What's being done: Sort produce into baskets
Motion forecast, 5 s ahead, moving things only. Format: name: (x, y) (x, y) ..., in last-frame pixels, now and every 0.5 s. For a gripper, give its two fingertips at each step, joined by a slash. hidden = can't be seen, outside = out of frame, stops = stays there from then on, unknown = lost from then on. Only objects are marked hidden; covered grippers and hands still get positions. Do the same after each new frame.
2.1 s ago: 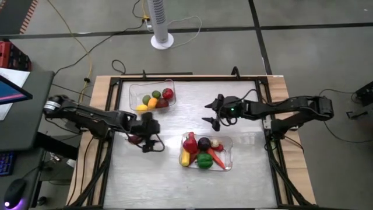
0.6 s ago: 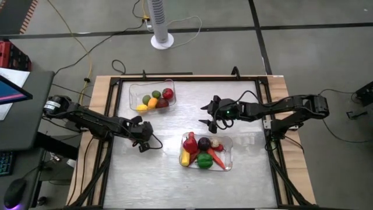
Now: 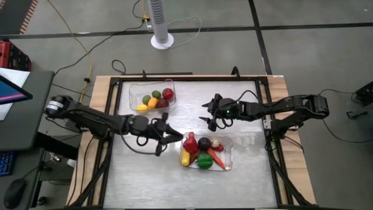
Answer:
clear vegetable basket: (206, 152) (206, 152) (206, 152) (206, 152) (206, 152) (206, 152) (206, 152) (207, 157) (209, 160) stops
long dark red vegetable: hidden (197, 145) (212, 152) (218, 153) (218, 153) (218, 153) (218, 153) (219, 155) stops
red bell pepper: (190, 145) (190, 145) (190, 145) (190, 145) (190, 145) (190, 145) (190, 145) (190, 152) (191, 156) stops
yellow corn cob: (185, 157) (185, 157) (185, 157) (185, 157) (185, 157) (185, 157) (185, 157) (187, 165) (189, 170) stops
green bell pepper: (205, 161) (205, 161) (205, 161) (205, 161) (205, 161) (205, 161) (205, 161) (207, 166) (209, 169) stops
round dark purple vegetable: (204, 143) (204, 143) (204, 143) (204, 143) (204, 143) (204, 143) (204, 143) (204, 148) (203, 152) stops
reddish-brown sweet potato: (194, 157) (194, 157) (194, 157) (194, 157) (194, 157) (194, 157) (194, 157) (195, 163) (196, 167) stops
robot's left gripper: (181, 135)/(181, 139) (201, 141)/(200, 145) (194, 141)/(192, 150) (179, 138)/(178, 146) (173, 134)/(173, 142) (173, 116)/(174, 122) (173, 114)/(174, 121) (174, 112)/(175, 118) (175, 113)/(176, 119) (174, 114)/(176, 120) (173, 114)/(173, 121)
robot's right gripper: (199, 118)/(202, 106) (199, 118)/(202, 106) (200, 119)/(204, 108) (195, 126)/(199, 116) (195, 129)/(192, 121) (192, 133)/(187, 126) (198, 135)/(192, 129) (196, 144)/(188, 138) (192, 141)/(185, 135) (190, 140)/(186, 136) (191, 130)/(189, 127)

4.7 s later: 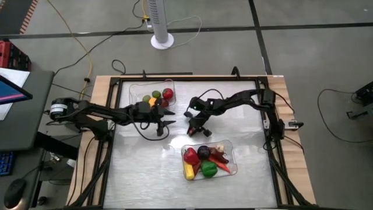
small red-orange fruit: (192, 132) hidden hidden hidden (212, 157) stops
robot's left gripper: (175, 114)/(176, 121) (171, 116)/(171, 123) (165, 112)/(165, 119) (164, 112)/(165, 119) (153, 112)/(154, 118) (146, 111)/(147, 117) (143, 110)/(144, 116) (144, 110)/(145, 116) (143, 107)/(145, 113) stops
robot's right gripper: (189, 136)/(187, 133) (194, 133)/(191, 129) (203, 157)/(202, 153) (204, 157)/(205, 147) (210, 129)/(210, 121) (218, 116)/(218, 109) (224, 111)/(224, 105) (231, 107)/(231, 102) (234, 102)/(236, 97) (236, 103)/(239, 99) (235, 106)/(237, 102)

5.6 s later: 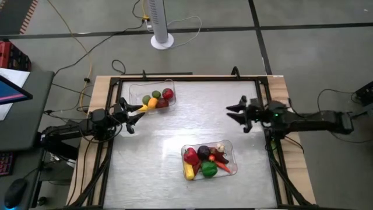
clear vegetable basket: (209, 160) (209, 160) (209, 160) (209, 160) (207, 159) (204, 152) (202, 148) stops
red bell pepper: (191, 156) (191, 156) (191, 156) (191, 156) (190, 154) (188, 145) (189, 139) (189, 138) stops
yellow corn cob: (189, 170) (189, 170) (189, 170) (189, 170) (187, 168) (183, 157) (182, 150) (182, 149) stops
green bell pepper: (209, 169) (209, 169) (209, 169) (209, 169) (207, 168) (203, 162) (200, 157) (200, 156) hidden hidden (200, 155)
round dark purple vegetable: (203, 152) (203, 152) (203, 152) (203, 152) (203, 151) (202, 144) (202, 141) stops
red chili pepper: (219, 153) hidden hidden (218, 151) (217, 150) (215, 147) (215, 145) hidden hidden hidden hidden
reddish-brown sweet potato: (196, 167) (196, 167) (196, 167) (196, 167) (195, 165) (191, 157) (190, 151) (190, 151) stops
robot's right gripper: (227, 114)/(227, 107) (210, 142)/(208, 135) (217, 161)/(210, 151) (221, 160)/(212, 152) (218, 162)/(209, 157) (212, 161)/(203, 157) (210, 155)/(201, 150) (212, 154)/(202, 149) (212, 150)/(204, 146) (212, 149)/(208, 147) (206, 145)/(202, 143)

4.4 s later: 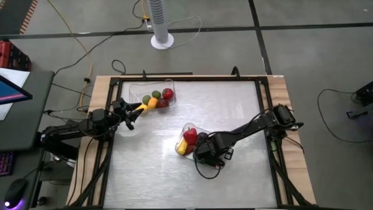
clear vegetable basket: (203, 146) (203, 146) (203, 146) (203, 146) (203, 146) (203, 146) (203, 146) (203, 146) (198, 147) (188, 149) (176, 150)
long dark red vegetable: hidden hidden hidden (214, 152) (214, 152) (214, 152) (214, 152) (214, 152) (210, 154) (201, 156) (187, 158)
red bell pepper: (190, 136) (190, 136) (190, 136) (190, 136) (190, 136) (190, 136) (190, 136) (190, 136) (186, 136) (179, 136) (171, 136)
yellow corn cob: (182, 146) (182, 146) (182, 146) (182, 146) (182, 146) (182, 146) (182, 146) (182, 146) (178, 146) (170, 145) (159, 143)
green bell pepper: hidden (200, 155) (200, 155) (200, 155) (200, 155) (200, 155) (200, 155) (200, 155) (196, 156) (185, 157) (171, 157)
round dark purple vegetable: (202, 138) (202, 138) (202, 138) (202, 138) (202, 138) (202, 138) hidden (202, 138) (198, 139) (190, 140) (180, 142)
orange carrot: hidden hidden hidden (209, 153) (209, 153) (209, 153) (209, 153) (209, 153) (205, 154) (195, 156) (182, 158)
white garlic bulb: hidden hidden hidden (217, 164) (217, 164) (217, 164) (217, 164) (217, 164) (212, 166) (200, 169) (183, 172)
red chili pepper: hidden hidden hidden (216, 143) (216, 143) (216, 143) (216, 143) (216, 143) (212, 145) (203, 147) (192, 151)
reddish-brown sweet potato: (191, 148) (191, 148) (191, 148) (191, 148) (191, 148) (191, 148) (191, 148) (191, 148) (186, 149) (177, 148) (166, 147)
robot's left gripper: (142, 104)/(144, 109) (142, 104)/(144, 109) (142, 104)/(144, 109) (142, 105)/(144, 110) (143, 106)/(145, 111) (143, 105)/(145, 110) (141, 103)/(144, 108) (141, 102)/(143, 107) (145, 111)/(145, 115) (151, 120)/(151, 126) (162, 134)/(163, 140)
robot's right gripper: (212, 149)/(209, 147) (208, 147)/(204, 145) (181, 123)/(178, 119) (157, 93)/(156, 88) (159, 93)/(158, 80) (200, 125)/(198, 115) (209, 147)/(207, 136) (231, 140)/(232, 129) (230, 143)/(231, 132) (216, 154)/(215, 144) (203, 161)/(201, 150)

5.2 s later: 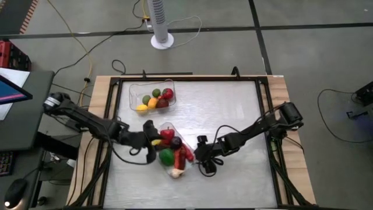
clear vegetable basket: (171, 150) (166, 153) (166, 153) (166, 153) (169, 153) (176, 153) (174, 142) (175, 143) (173, 144) (169, 147) (170, 148)
long dark red vegetable: (182, 159) (174, 164) (174, 164) (174, 164) (175, 166) (179, 166) (181, 156) (181, 157) (179, 158) (171, 162) (172, 162)
red bell pepper: (167, 135) (165, 138) (165, 138) (166, 138) (173, 138) (183, 139) (177, 128) (178, 129) (178, 130) (177, 134) (179, 134)
yellow corn cob: (156, 142) (152, 141) (152, 141) (153, 141) (160, 138) (171, 136) (164, 128) (166, 130) (165, 130) (165, 131) (168, 130)
green bell pepper: (166, 157) (160, 159) (160, 159) (160, 158) (163, 157) (170, 154) (168, 146) (169, 148) (168, 148) (163, 149) (164, 149)
round dark purple vegetable: (176, 142) (172, 146) (172, 146) (172, 147) (176, 149) (184, 150) (182, 137) (182, 139) (181, 140) (177, 145) (179, 146)
orange carrot: (177, 159) (169, 163) (169, 163) (169, 163) (170, 164) (176, 164) (176, 154) (177, 155) (175, 156) (167, 159) (168, 159)
white garlic bulb: (177, 173) (166, 176) (166, 176) (165, 176) (165, 176) (166, 171) (169, 161) (170, 161) (167, 162) (158, 164) (158, 164)
red chili pepper: (187, 153) (181, 159) (181, 159) (181, 160) (183, 163) (187, 166) (188, 152) (189, 153) (187, 155) (180, 161) (180, 162)
reddish-brown sweet potato: (162, 147) (158, 147) (158, 147) (159, 147) (164, 145) (172, 144) (168, 135) (169, 137) stops
robot's left gripper: (166, 138)/(167, 145) (165, 147)/(167, 154) (155, 162)/(156, 169) (145, 163)/(149, 169) (151, 147)/(155, 152) (159, 136)/(163, 142) (155, 135)/(159, 141) (152, 138)/(156, 144) (158, 151)/(160, 158) (159, 158)/(160, 166) (155, 163)/(157, 171)
robot's right gripper: (197, 164)/(194, 153) (193, 170)/(189, 159) (191, 164)/(187, 153) (191, 163)/(187, 153) (192, 173)/(187, 162) (194, 175)/(189, 164) (195, 155)/(192, 143) (197, 152)/(195, 141) (200, 162)/(197, 150) (190, 173)/(185, 162) (182, 136)/(181, 125)

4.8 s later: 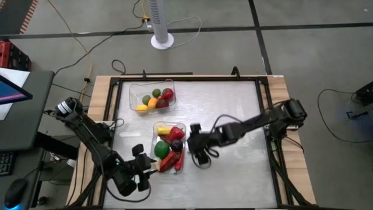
clear vegetable basket: (168, 148) (173, 148) (178, 148) (180, 149) (181, 151) (181, 153) (181, 149) (180, 146) (180, 142) (180, 136) (181, 133)
long dark red vegetable: (170, 162) (174, 162) (178, 162) (179, 164) (177, 166) (176, 167) (174, 163) (173, 159) (172, 154) (175, 148) (175, 145)
red bell pepper: (177, 134) (183, 136) (189, 137) (192, 140) (193, 142) (194, 144) (194, 143) (194, 142) (195, 139) (195, 131) (195, 128)
yellow corn cob: (165, 131) (173, 130) (180, 129) (184, 131) (184, 133) (185, 135) (187, 132) (190, 129) (191, 126) (189, 120) (188, 118)
green bell pepper: (162, 149) (168, 148) (173, 146) (175, 147) (174, 150) (174, 151) (174, 147) (175, 143) (175, 139) (175, 133) (175, 131)
round dark purple vegetable: (177, 145) (182, 147) (188, 149) (190, 151) (189, 154) (189, 155) (188, 154) (187, 152) (187, 149) (188, 140) (189, 137)
orange carrot: (166, 159) (171, 159) (175, 158) (176, 159) (175, 161) (174, 162) (173, 158) (172, 154) (172, 149) (173, 143) (174, 141)
white garlic bulb: (156, 165) (161, 162) (165, 160) (166, 160) (165, 161) (164, 162) (163, 156) (162, 151) (162, 146) (164, 140) (164, 138)
red chili pepper: (179, 162) (183, 163) (187, 164) (188, 166) (186, 169) (185, 170) (183, 167) (181, 164) (180, 160) (182, 153) (182, 151)
reddish-brown sweet potato: (166, 139) (173, 138) (180, 137) (182, 139) (182, 141) (182, 143) (184, 140) (186, 137) (187, 133) (186, 128) (185, 125)
robot's left gripper: (157, 162)/(158, 170) (153, 164)/(155, 172) (150, 162)/(151, 170) (152, 164)/(154, 172) (161, 173)/(160, 181) (166, 169)/(165, 177) (157, 165)/(157, 165) (155, 157)/(155, 157) (156, 150)/(156, 150) (161, 141)/(158, 144) (162, 137)/(158, 144)
robot's right gripper: (188, 154)/(185, 142) (177, 126)/(177, 116) (198, 133)/(197, 123) (201, 141)/(200, 130) (202, 134)/(202, 122) (204, 131)/(205, 119) (204, 131)/(205, 119) (204, 135)/(204, 123) (204, 134)/(205, 122) (207, 128)/(209, 116) (203, 116)/(206, 105)

